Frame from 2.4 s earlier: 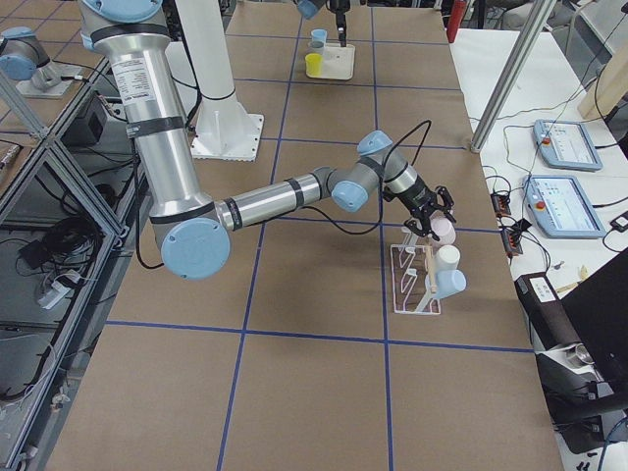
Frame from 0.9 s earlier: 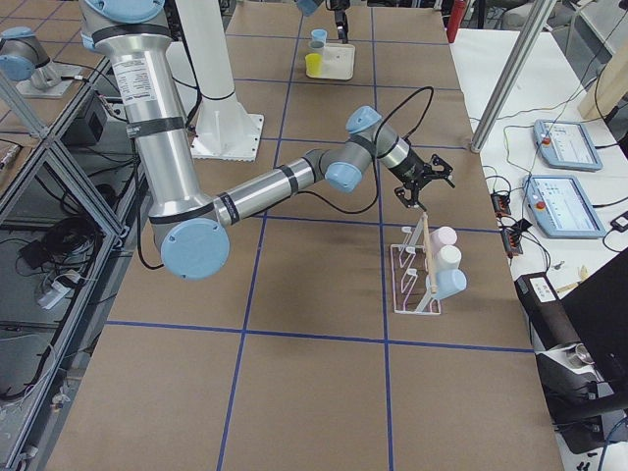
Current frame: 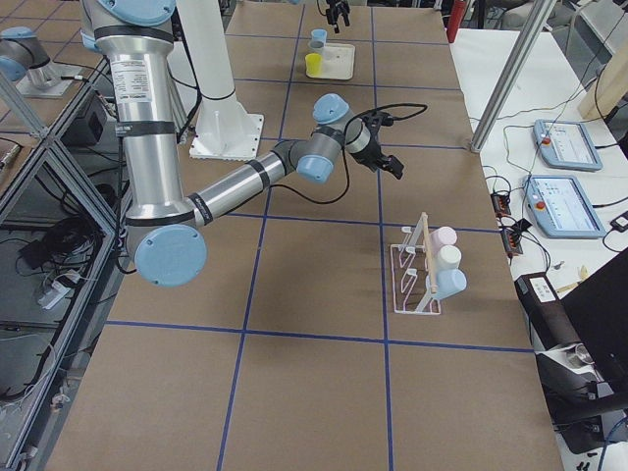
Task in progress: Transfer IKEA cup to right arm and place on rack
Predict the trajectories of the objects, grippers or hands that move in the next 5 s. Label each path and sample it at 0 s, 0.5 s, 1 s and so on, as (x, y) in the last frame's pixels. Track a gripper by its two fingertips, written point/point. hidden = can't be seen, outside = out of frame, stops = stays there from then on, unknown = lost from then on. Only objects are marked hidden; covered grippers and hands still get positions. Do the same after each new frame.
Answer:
light blue cup: (319, 39) (319, 39) (319, 39) (319, 39) (319, 39) (317, 40) (316, 38) (330, 27) (344, 16) (345, 22) (341, 32)
robot's left gripper: (348, 27)/(338, 34) (343, 12)/(332, 22) (334, 15)/(324, 23) (328, 20)/(319, 27) (325, 30)/(316, 37) (323, 35)/(319, 37) (319, 34)/(319, 34) (328, 27)/(328, 27) (346, 11)/(346, 11) (358, 7)/(358, 7) (345, 26)/(345, 26)
robot's right gripper: (378, 171)/(401, 177) (365, 161)/(386, 171) (364, 161)/(385, 171) (364, 162)/(385, 173) (364, 163)/(385, 173) (364, 162)/(386, 172) (364, 162)/(385, 172) (365, 156)/(386, 166) (361, 139)/(383, 147) (360, 134)/(382, 141) (349, 117)/(371, 123)

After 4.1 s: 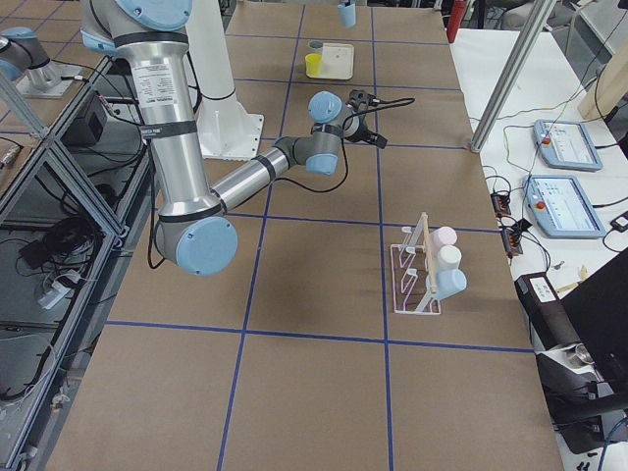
light blue cup: (347, 14) (344, 24) (340, 35) (335, 43) (330, 51) (327, 57) (328, 61) stops
robot's left gripper: (349, 9)/(349, 10) (357, 9)/(357, 9) (340, 32)/(340, 32) (325, 49)/(325, 48) (320, 58)/(321, 58) (321, 59)/(322, 59) (323, 63)/(324, 62) stops
robot's right gripper: (360, 137)/(382, 145) (360, 133)/(381, 139) (345, 109)/(367, 115) (341, 91)/(361, 95) (339, 87)/(357, 90) (325, 85)/(347, 88) (320, 84)/(342, 87) (317, 82)/(339, 85) (314, 77)/(337, 80) stops

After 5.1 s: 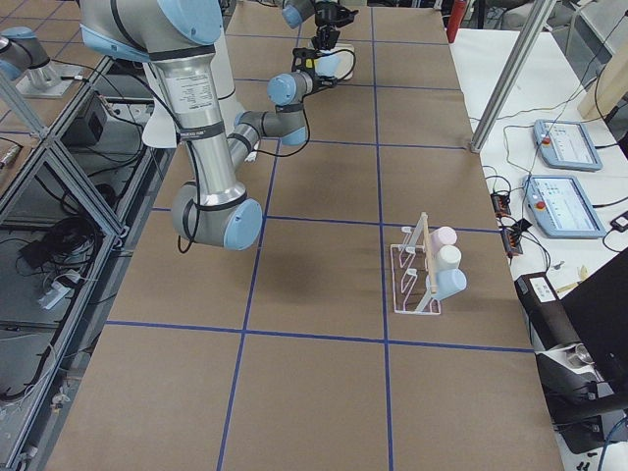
light blue cup: (327, 65) (326, 65) (334, 70) (362, 85) (382, 120) (402, 157) (410, 184) (412, 204) (412, 218) (411, 220) (409, 222)
robot's left gripper: (324, 65)/(326, 65) (320, 64)/(331, 58) (328, 59)/(338, 54) (335, 57)/(342, 54) stops
robot's right gripper: (316, 77)/(334, 79) (316, 79)/(332, 81) (318, 80)/(334, 82) (348, 98)/(363, 101) (378, 129)/(395, 131) (397, 166)/(417, 161) (408, 206)/(428, 194) (413, 225)/(431, 211) (410, 228)/(427, 214) (408, 230)/(425, 217) (407, 231)/(422, 218)

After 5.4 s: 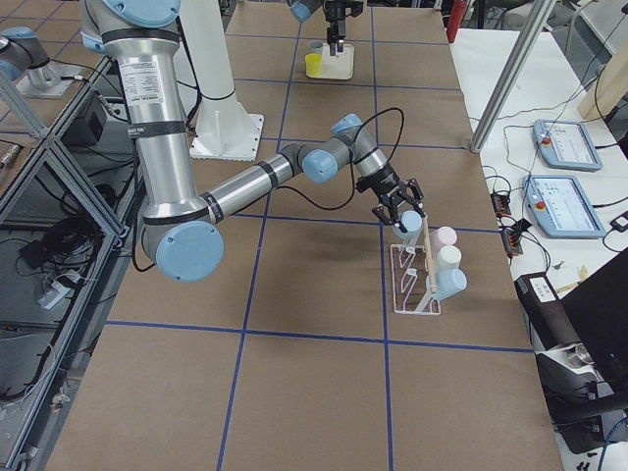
light blue cup: (407, 224) (405, 228) (404, 233) (402, 238) stops
robot's left gripper: (334, 57)/(340, 53) (333, 57)/(340, 54) (334, 57)/(340, 53) (337, 53)/(342, 50) (349, 40)/(349, 40) (356, 22)/(351, 24) (357, 17)/(351, 16) (355, 20)/(346, 16) (352, 24)/(342, 22) (348, 20)/(338, 25) (339, 26)/(330, 34)
robot's right gripper: (406, 232)/(422, 219) (407, 232)/(423, 218) (402, 231)/(425, 211) (403, 212)/(427, 192) (386, 185)/(412, 174) (371, 170)/(392, 171) (369, 169)/(389, 171) (369, 166)/(389, 170) (368, 164)/(388, 167) stops

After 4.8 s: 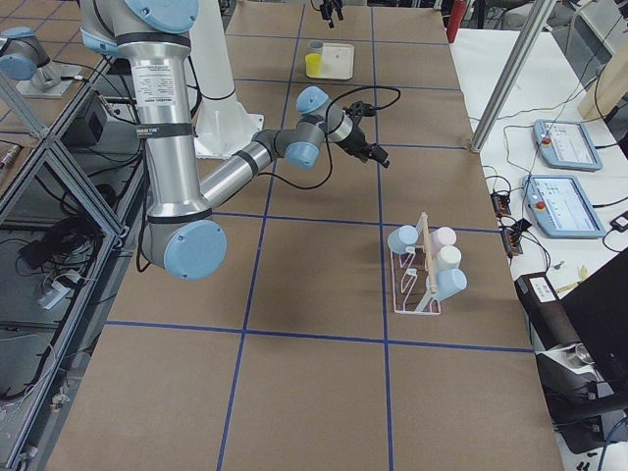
grey cup: (316, 50) (316, 50) (316, 50) (316, 50) (316, 50) (316, 50) (317, 48) (319, 46) (334, 45) (345, 41) (355, 37)
robot's left gripper: (341, 22)/(333, 29) (334, 36)/(325, 43) (322, 36)/(313, 43) (322, 39)/(314, 44) (324, 42)/(316, 47) (324, 46)/(319, 49) (322, 48)/(321, 48) (324, 44)/(324, 44) (338, 40)/(338, 40) (348, 37)/(348, 37) (352, 39)/(353, 39)
robot's right gripper: (368, 161)/(387, 165) (368, 161)/(387, 165) (368, 161)/(387, 165) (368, 161)/(387, 166) (368, 161)/(387, 166) (368, 162)/(387, 166) (368, 162)/(387, 166) (368, 161)/(387, 165) (366, 151)/(384, 158) (359, 127)/(377, 137) (348, 101)/(365, 111)

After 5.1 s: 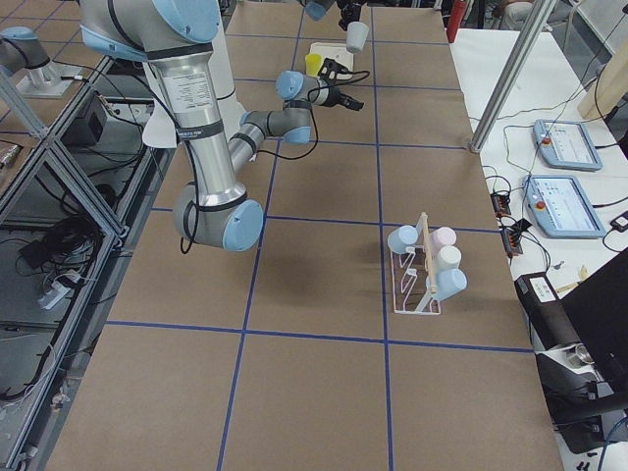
grey cup: (357, 36) (356, 45) (350, 53) (344, 57) (339, 59) stops
robot's left gripper: (353, 40)/(354, 40) (352, 50)/(353, 49) (346, 56)/(346, 55) (340, 59)/(341, 58) (334, 62)/(335, 61) stops
robot's right gripper: (344, 96)/(362, 105) (333, 82)/(352, 87) (329, 77)/(349, 80) (329, 74)/(349, 76) (328, 73)/(348, 76) (328, 73)/(348, 75) (328, 71)/(348, 74) (329, 71)/(348, 73) stops

